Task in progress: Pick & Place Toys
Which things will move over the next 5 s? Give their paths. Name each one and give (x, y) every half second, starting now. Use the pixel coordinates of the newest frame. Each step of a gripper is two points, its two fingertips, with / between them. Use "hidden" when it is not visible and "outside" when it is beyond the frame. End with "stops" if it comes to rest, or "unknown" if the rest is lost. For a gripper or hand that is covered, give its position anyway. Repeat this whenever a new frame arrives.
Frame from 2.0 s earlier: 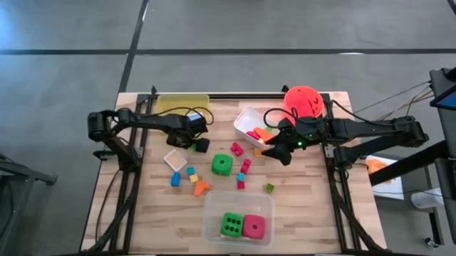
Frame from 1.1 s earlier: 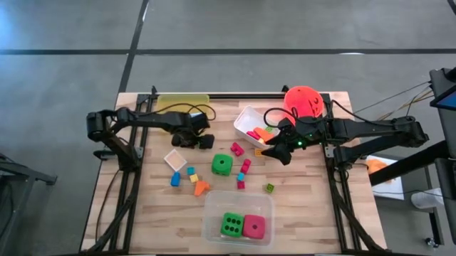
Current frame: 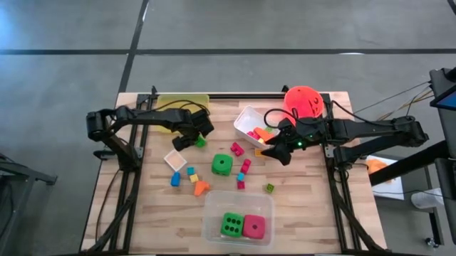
robot's left gripper: (195, 143)/(204, 138) (193, 146)/(201, 139) (194, 139)/(204, 137) (205, 136)/(204, 147) (201, 139)/(198, 149) (203, 138)/(199, 148) (203, 141)/(198, 151) (200, 142)/(194, 151) (197, 144)/(192, 149) (196, 144)/(193, 147) (189, 144)/(188, 145)

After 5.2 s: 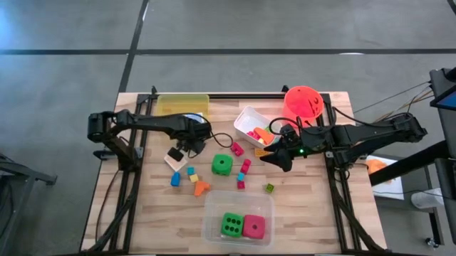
green toy block: hidden (189, 143) (189, 143) (189, 143) (189, 142) (198, 137) (209, 134) (219, 135) (223, 135) (225, 133) (226, 137)
robot's left gripper: (190, 143)/(188, 145) (176, 139)/(186, 145) (183, 139)/(195, 141) (184, 142)/(195, 143) (186, 143)/(193, 144) (192, 145)/(197, 146) (213, 130)/(214, 130) (222, 139)/(222, 139) (227, 137)/(227, 138) stops
robot's right gripper: (260, 159)/(264, 150) (260, 159)/(264, 150) (260, 160)/(264, 152) (260, 161)/(264, 152) (260, 161)/(264, 152) (260, 159)/(264, 151) (240, 146)/(241, 141) (228, 135)/(230, 134) (224, 132)/(227, 129) stops

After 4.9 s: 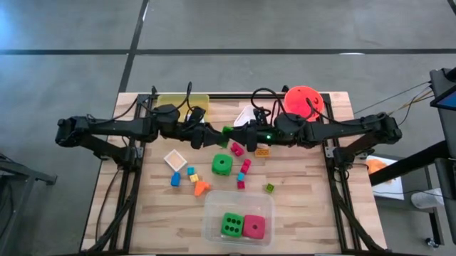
green toy block: (226, 137) (229, 136) (231, 135) (238, 133) (252, 130) (259, 129) (264, 130) (269, 128) stops
robot's left gripper: (229, 137)/(229, 140) (229, 137)/(228, 140) (229, 141)/(228, 141) (228, 143)/(228, 143) (223, 151)/(225, 148) (223, 144)/(214, 136) (216, 138)/(201, 127) (217, 138)/(201, 128) (219, 141)/(206, 130) (220, 146)/(210, 138) (192, 150)/(200, 149)
robot's right gripper: (224, 132)/(226, 130) (224, 133)/(225, 130) (227, 133)/(228, 129) (234, 126)/(236, 122) (253, 122)/(258, 119) (256, 125)/(263, 121) (262, 128)/(268, 124) (262, 130)/(269, 127) (262, 129)/(269, 126) (267, 133)/(273, 129) (273, 170)/(275, 162)

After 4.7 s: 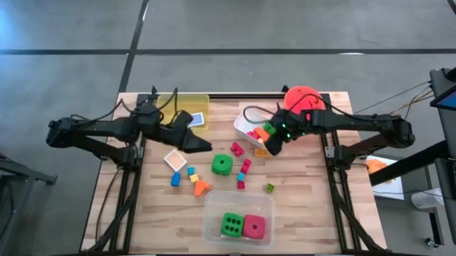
small lime green brick: (269, 188) (269, 188) (269, 188) hidden hidden hidden hidden hidden hidden hidden (275, 168)
robot's left gripper: (213, 149)/(211, 146) (182, 151)/(193, 152) stops
robot's right gripper: (266, 143)/(271, 138) (278, 180)/(278, 171) (274, 192)/(273, 183) (268, 196)/(269, 187) (266, 196)/(267, 187) (268, 191)/(270, 182) (266, 192)/(268, 183) (267, 191)/(269, 182) (270, 187)/(271, 183) (269, 188)/(270, 185) (273, 174)/(274, 171)

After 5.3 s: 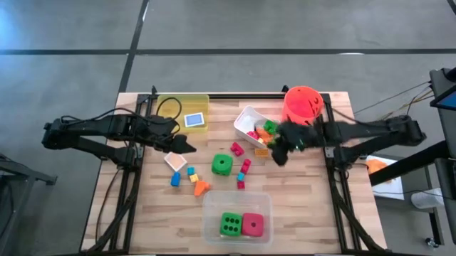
small lime green brick: (271, 142) (267, 130) hidden hidden hidden hidden hidden hidden hidden hidden hidden
robot's left gripper: (185, 149)/(195, 150) (185, 148)/(195, 149) (185, 148)/(195, 148) (185, 147)/(195, 148) (185, 146)/(196, 147) (182, 146)/(193, 146) (174, 153)/(190, 152) (166, 163)/(182, 158) (175, 171)/(189, 162) (178, 166)/(192, 158) (177, 164)/(187, 152)
robot's right gripper: (268, 146)/(269, 144) (265, 135)/(267, 133) (264, 140)/(266, 137) (265, 140)/(266, 137) (264, 140)/(266, 137) (262, 142)/(268, 132) (257, 138)/(264, 128) (252, 143)/(259, 131) (253, 147)/(257, 133) stops

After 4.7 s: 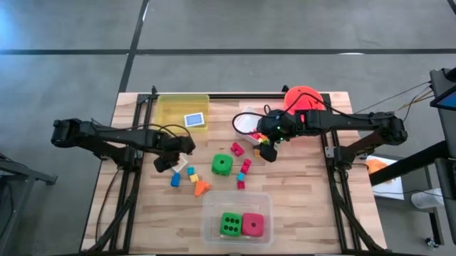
red-backed card deck: (177, 161) (177, 161) (176, 162) (176, 162) (175, 163) (175, 163) (176, 165) (175, 159) (174, 139) (176, 121) (175, 115)
robot's left gripper: (178, 163)/(191, 154) (174, 171)/(184, 157) (170, 167)/(180, 154) (169, 168)/(179, 155) (168, 168)/(179, 157) (168, 169)/(179, 158) (169, 168)/(179, 161) (173, 165)/(185, 161) (172, 141)/(185, 140) (170, 117)/(182, 120) (169, 113)/(181, 115)
robot's right gripper: (253, 148)/(257, 133) (253, 148)/(257, 133) (253, 148)/(257, 133) (253, 148)/(257, 134) (254, 148)/(257, 134) (254, 148)/(257, 134) (254, 149)/(257, 134) (255, 150)/(259, 136) (254, 155)/(260, 143) (254, 165)/(260, 152) (256, 173)/(262, 161)

